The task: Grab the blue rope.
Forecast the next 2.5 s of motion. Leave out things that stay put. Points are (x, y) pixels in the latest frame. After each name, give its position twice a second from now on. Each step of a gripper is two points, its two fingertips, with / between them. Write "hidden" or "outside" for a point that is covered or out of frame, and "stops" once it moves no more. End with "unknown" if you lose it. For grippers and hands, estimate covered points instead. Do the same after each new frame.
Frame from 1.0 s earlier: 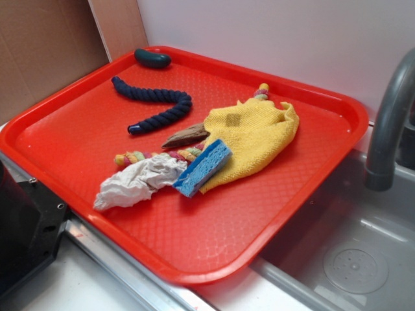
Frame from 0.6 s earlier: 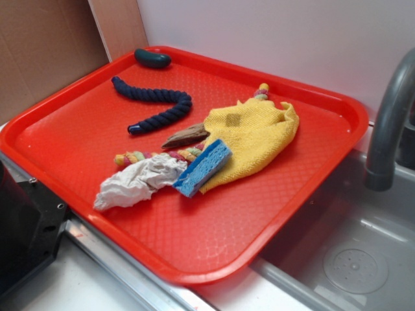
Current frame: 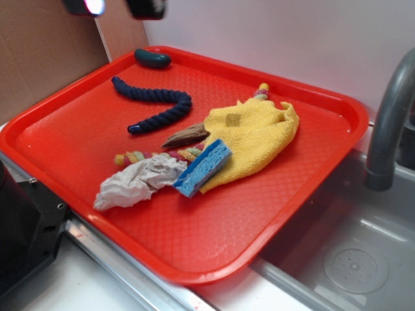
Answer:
dark blue rope: (157, 106) (157, 106) (157, 106) (152, 107) (144, 72) (136, 29)
robot's right gripper: (88, 9)/(137, 10) (151, 61)/(199, 52) (153, 104)/(197, 94) (168, 107)/(201, 101) (149, 107)/(168, 107) (140, 17)/(156, 19)

